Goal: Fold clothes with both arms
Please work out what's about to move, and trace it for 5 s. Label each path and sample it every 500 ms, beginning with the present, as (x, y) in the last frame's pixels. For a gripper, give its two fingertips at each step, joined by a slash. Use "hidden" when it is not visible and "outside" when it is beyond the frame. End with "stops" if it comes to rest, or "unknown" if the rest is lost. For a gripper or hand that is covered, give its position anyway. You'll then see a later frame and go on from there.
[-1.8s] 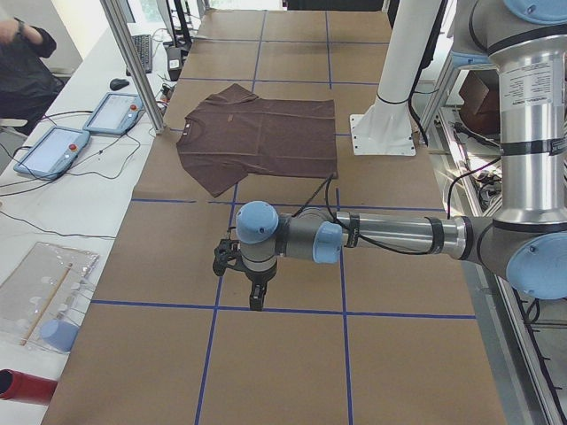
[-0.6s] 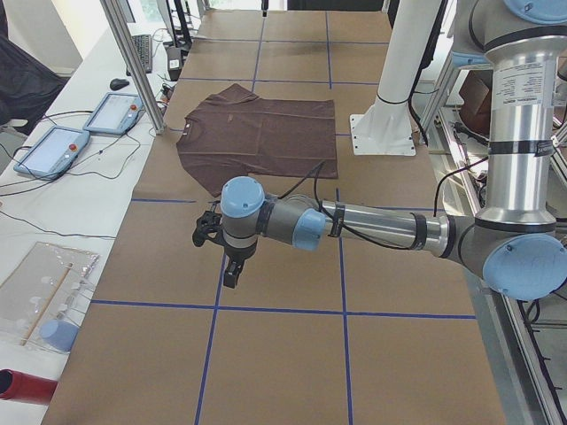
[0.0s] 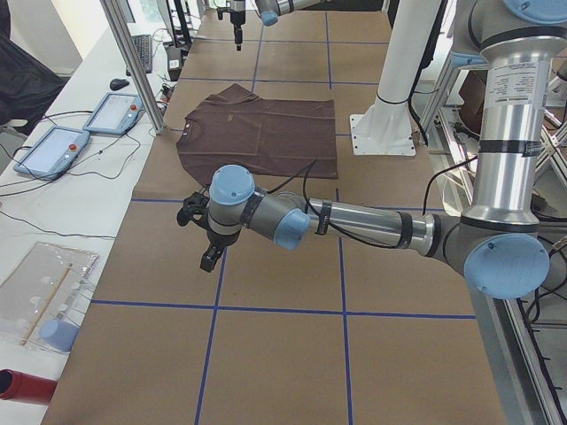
robot's left gripper: (211, 267)/(227, 241) (210, 268)/(226, 242) (209, 267)/(226, 240) (209, 266)/(226, 240) (209, 266)/(226, 240) (209, 266)/(226, 240) (209, 266)/(226, 240) (209, 267)/(225, 241) (208, 267)/(225, 240) (207, 265)/(224, 239) (195, 241)/(210, 215)
robot's right gripper: (239, 51)/(238, 44) (232, 78)/(232, 69) (235, 85)/(236, 76) (237, 87)/(238, 78) (237, 89)/(238, 81) (238, 88)/(238, 85) (234, 87)/(234, 86) (227, 88)/(227, 88) (226, 100)/(226, 100) (227, 105)/(226, 103) (231, 101)/(231, 94)

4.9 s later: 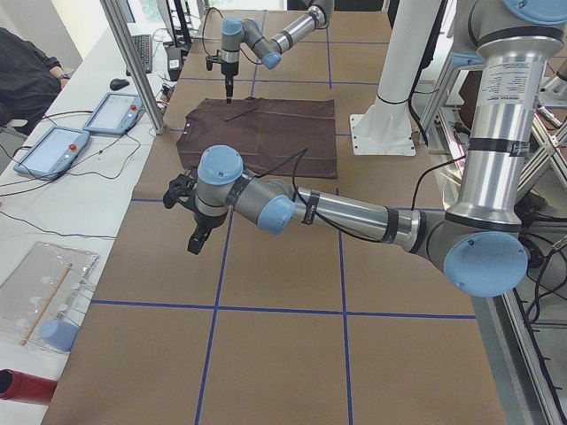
robot's left gripper: (197, 249)/(213, 223) (201, 205)/(210, 183) (218, 189)/(221, 169) (212, 196)/(213, 177) (213, 197)/(215, 180) (213, 199)/(215, 184) (213, 197)/(214, 188) (213, 187)/(213, 187) (211, 160)/(211, 160) (218, 141)/(218, 140) (223, 134)/(223, 133)
robot's right gripper: (229, 104)/(229, 97) (243, 78)/(245, 69) (254, 66)/(256, 57) stops

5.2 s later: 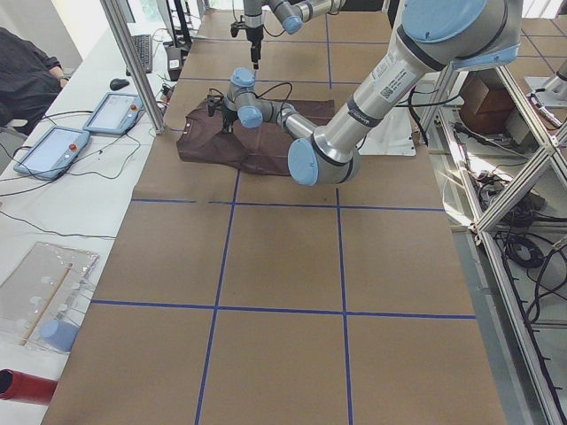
robot's left gripper: (224, 134)/(224, 133) (227, 136)/(227, 126) (239, 141)/(242, 124) (245, 144)/(248, 126) (245, 143)/(249, 126) (245, 143)/(248, 126) (245, 144)/(248, 126) (245, 144)/(248, 126) (245, 144)/(249, 126) (272, 150)/(271, 131) (322, 166)/(314, 149)
robot's right gripper: (257, 70)/(259, 61) (259, 72)/(261, 63) (278, 81)/(281, 74) (305, 97)/(309, 88) (320, 104)/(324, 94) (327, 105)/(330, 95) (330, 106)/(333, 96) (331, 105)/(332, 101) (332, 102)/(332, 102) (331, 99)/(331, 98) (328, 95)/(328, 95)

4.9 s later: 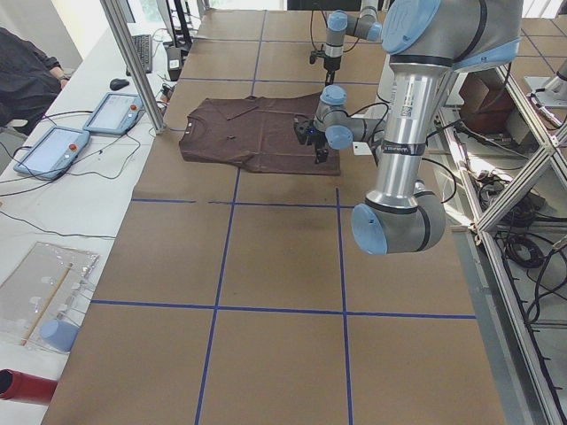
brown T-shirt: (263, 134) (263, 134) (263, 134) (263, 134) (264, 134) (265, 134) (274, 133) (283, 132) (283, 132) (271, 133) (259, 135)
robot's left gripper: (314, 162)/(308, 145) (338, 174)/(329, 159) (339, 177)/(330, 163) (339, 179)/(330, 166) (336, 176)/(333, 172) (335, 171)/(335, 171) (341, 155)/(341, 155) (360, 141)/(359, 141) (342, 132)/(342, 132) (294, 133)/(294, 133) (255, 146)/(254, 145)
robot's right gripper: (328, 96)/(328, 95) (327, 95)/(327, 95) (326, 95)/(327, 95) (326, 95)/(327, 94) (326, 95)/(326, 94) (326, 94)/(326, 94) (333, 85)/(333, 85) (344, 72)/(344, 72) (324, 70)/(324, 69) (285, 71)/(285, 71) (258, 75)/(258, 75)

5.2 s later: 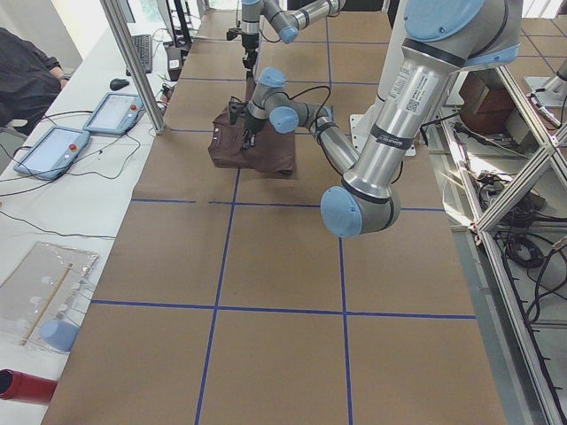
robot's left gripper: (244, 150)/(243, 149) (224, 156)/(224, 155) (218, 165)/(218, 165) (217, 161)/(217, 161) (217, 162)/(216, 155) (218, 161)/(217, 144) (220, 154)/(219, 137) stops
robot's right gripper: (251, 77)/(251, 77) (239, 84)/(239, 83) (234, 88)/(235, 88) (234, 89)/(234, 89) (233, 91)/(235, 89) (239, 89)/(246, 83) (269, 98)/(274, 90) (280, 101)/(283, 93) (283, 104)/(286, 96) (286, 103)/(286, 101) (297, 96)/(297, 96)

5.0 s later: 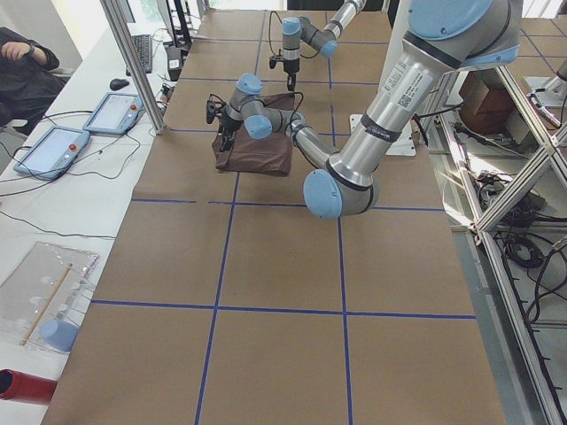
brown T-shirt: (255, 135) (277, 126) (299, 118) (311, 113) (311, 113) (311, 113) (311, 113) (310, 113) (308, 114) (300, 118) (290, 123)
robot's left gripper: (221, 151)/(221, 133) (225, 152)/(224, 134) (235, 147)/(233, 129) (289, 143)/(282, 126) (322, 151)/(313, 138) (320, 155)/(312, 144) (318, 154)/(313, 147) (312, 150)/(312, 150) (307, 150)/(307, 150) (286, 153)/(286, 153) (253, 156)/(253, 156)
robot's right gripper: (299, 95)/(299, 95) (345, 83)/(344, 83) (358, 82)/(357, 78) (332, 76)/(334, 71) (318, 75)/(321, 70) (316, 75)/(320, 70) stops

